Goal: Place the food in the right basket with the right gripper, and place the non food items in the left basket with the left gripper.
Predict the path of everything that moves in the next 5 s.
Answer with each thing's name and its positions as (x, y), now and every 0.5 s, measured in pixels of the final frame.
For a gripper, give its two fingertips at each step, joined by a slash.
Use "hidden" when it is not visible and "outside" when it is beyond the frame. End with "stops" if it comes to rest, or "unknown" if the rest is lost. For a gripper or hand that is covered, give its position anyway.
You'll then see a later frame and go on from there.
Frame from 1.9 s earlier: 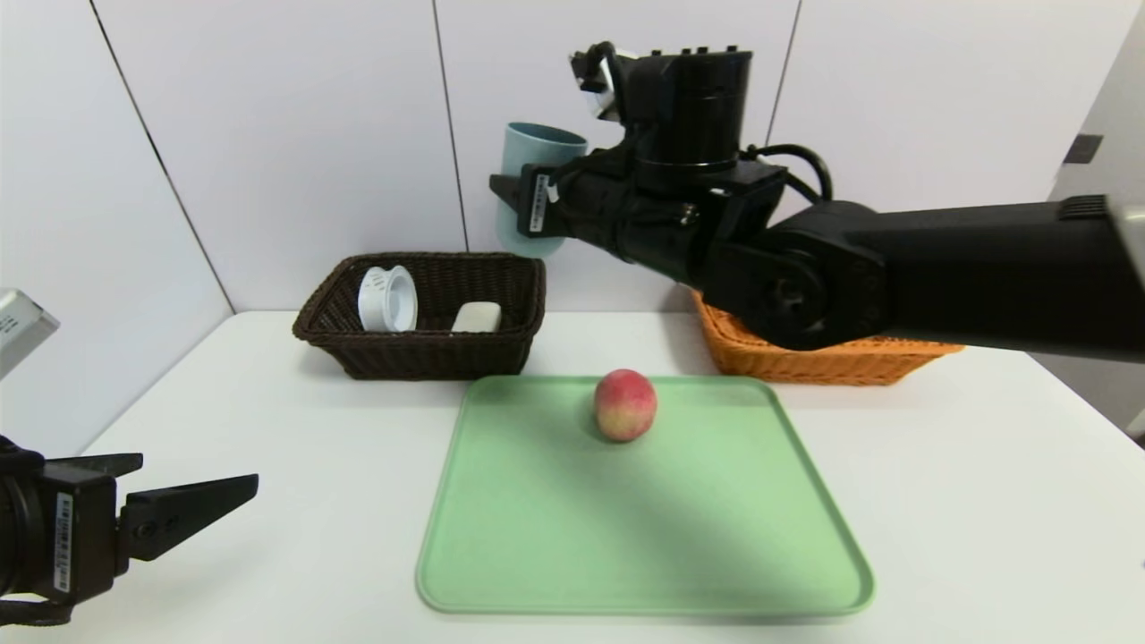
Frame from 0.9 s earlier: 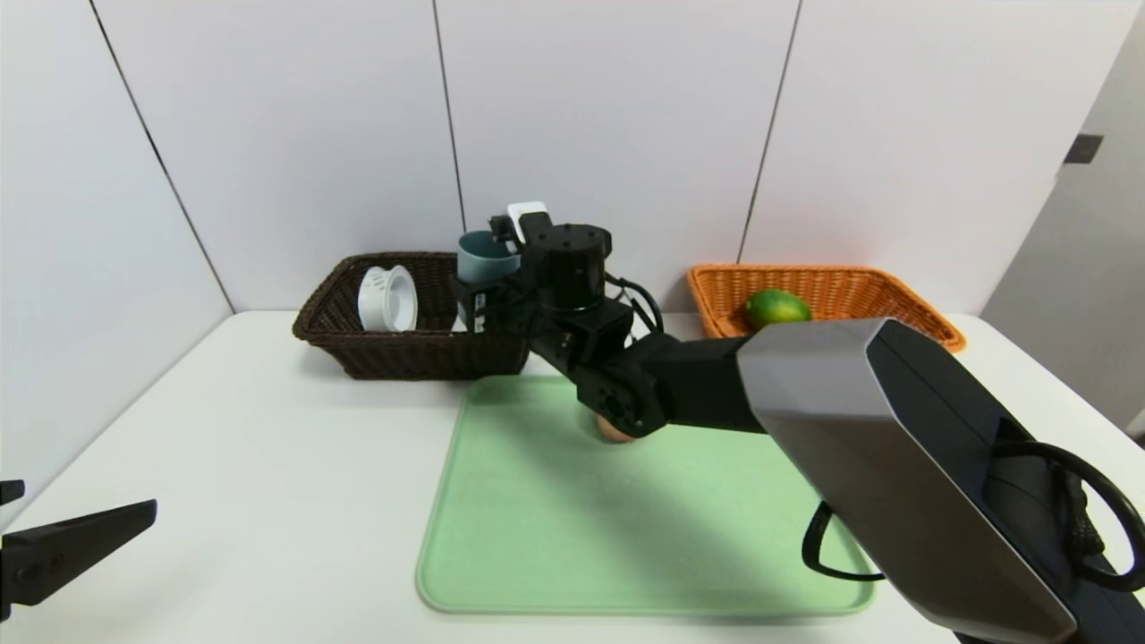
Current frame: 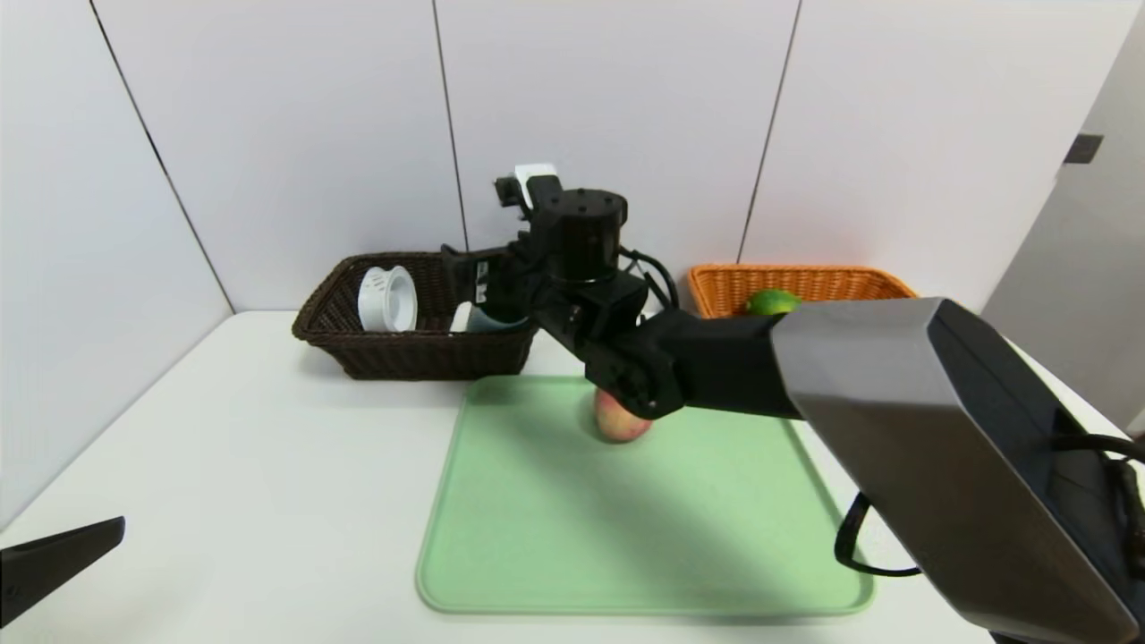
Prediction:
pink peach: (624, 406) (624, 406) (624, 406) (624, 406) (624, 406) (624, 406) (624, 406) (624, 406) (623, 402) (704, 278) (777, 222)
robot's left gripper: outside/(120, 521) outside/(121, 505) (6, 494)/(132, 516) (23, 491)/(144, 523) (39, 485)/(158, 516) (45, 491)/(164, 523) (43, 492)/(162, 524) (37, 496)/(157, 528) (30, 499)/(150, 532) (19, 510)/(140, 544) (19, 506)/(139, 541)
robot's right gripper: (450, 248)/(522, 236) (501, 218)/(588, 206) (606, 348)/(700, 344) (611, 378)/(702, 384) (592, 387)/(675, 395) (587, 390)/(667, 398) (585, 397)/(664, 404) (595, 399)/(651, 404) (597, 395)/(649, 400) (623, 255)/(677, 272) (786, 191)/(834, 216)

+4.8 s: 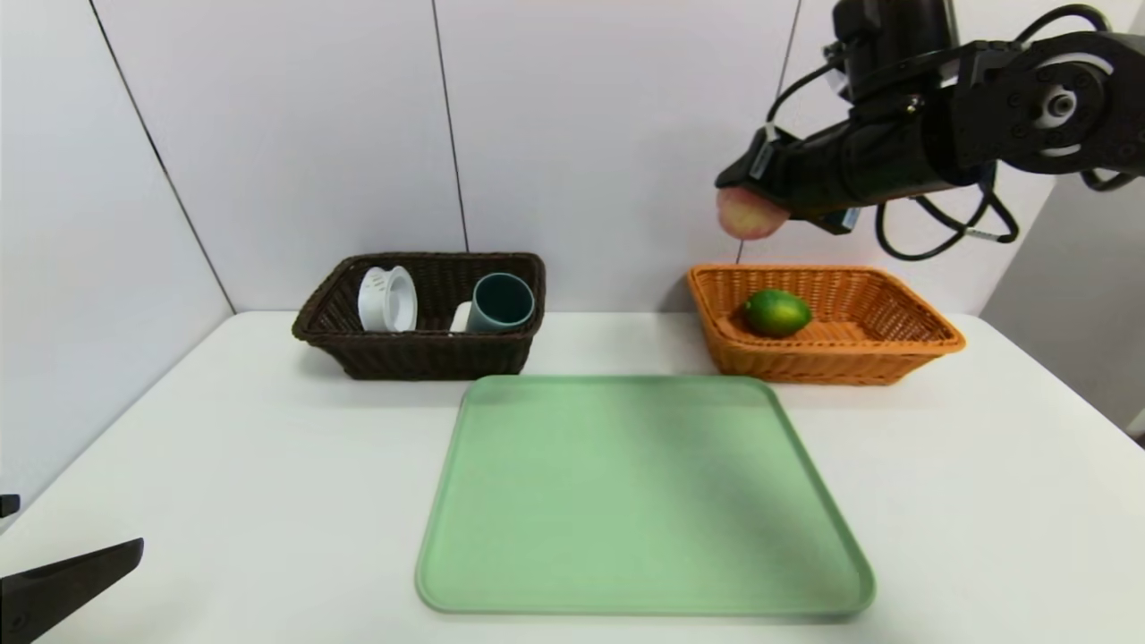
pink peach: (753, 204) (814, 250) (874, 296) (870, 308) (857, 314) (847, 315) stops
robot's left gripper: (18, 507)/(138, 541) (24, 509)/(144, 544) (22, 511)/(142, 544) (14, 521)/(134, 556) (10, 520)/(131, 555) (4, 517)/(126, 552) outside/(116, 502) outside/(69, 443) outside outside outside
robot's right gripper: (727, 186)/(775, 210) (831, 239)/(879, 261) (859, 287)/(907, 304) (848, 294)/(892, 310) (837, 295)/(893, 316) (833, 267)/(899, 292) (851, 214)/(937, 224) (948, 323)/(1044, 306) outside outside outside

